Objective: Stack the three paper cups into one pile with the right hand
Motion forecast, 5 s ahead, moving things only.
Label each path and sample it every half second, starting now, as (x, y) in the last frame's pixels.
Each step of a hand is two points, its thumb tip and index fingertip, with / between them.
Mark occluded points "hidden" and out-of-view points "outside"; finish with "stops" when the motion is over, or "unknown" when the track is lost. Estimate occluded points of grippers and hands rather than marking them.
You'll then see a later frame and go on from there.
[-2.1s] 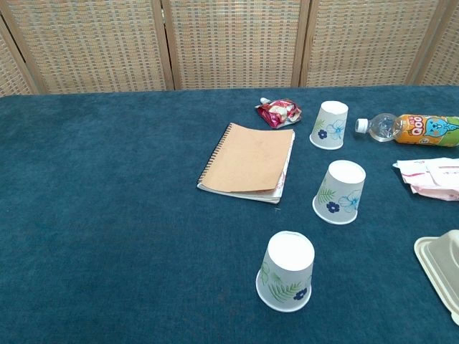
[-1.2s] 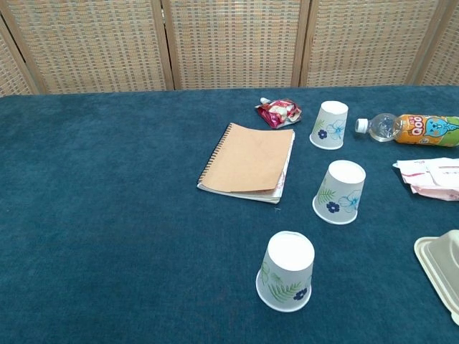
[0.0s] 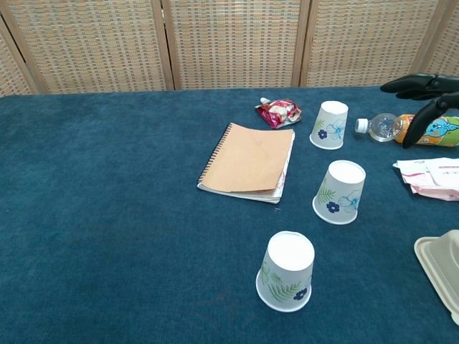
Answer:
white floral paper cup: (285, 272) (285, 272) (285, 272) (285, 272) (285, 272) (285, 272) (287, 273) (296, 263) (318, 206) (344, 150) (347, 162)
right robot hand: (458, 209)/(405, 147) (417, 253)/(357, 189) (363, 255)/(308, 193) (335, 262)/(283, 204) (318, 270)/(270, 217) (311, 276)/(267, 224) (308, 285)/(273, 237) (313, 274)/(286, 231) (335, 216)/(313, 174) (358, 158)/(341, 119) (366, 162)/(344, 120)

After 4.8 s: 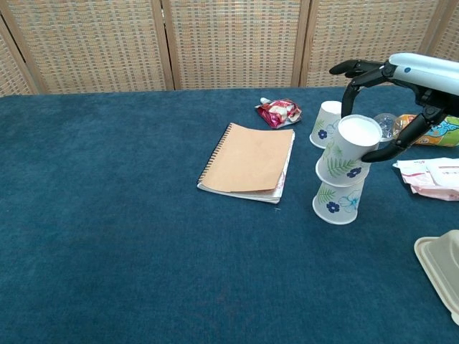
white floral paper cup: (349, 151) (344, 177) (342, 187) stops
white floral paper cup: (329, 125) (329, 125) (329, 125) (329, 125) (329, 125) (329, 125) (331, 129) (331, 113) (349, 95) (405, 94) (390, 128)
right robot hand: (362, 158)/(346, 121) (372, 169)/(342, 119) (378, 139)/(346, 90) (365, 111)/(340, 73) (350, 114)/(329, 84) (345, 123)/(327, 98) (344, 129)/(331, 106) (344, 114)/(331, 90) (366, 97)/(350, 66) (430, 98)/(408, 58) (416, 135)/(390, 92)

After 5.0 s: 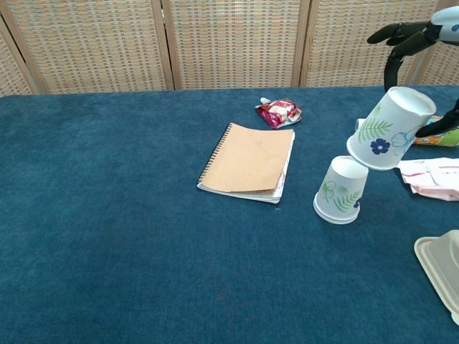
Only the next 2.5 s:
white floral paper cup: (390, 128) (375, 147) (357, 153) (348, 163) (342, 178) (339, 187)
right robot hand: (416, 135)/(390, 92) (398, 152)/(375, 115) (380, 160)/(358, 122) (375, 165)/(348, 127) (415, 166)/(379, 111) (445, 167)/(404, 97)

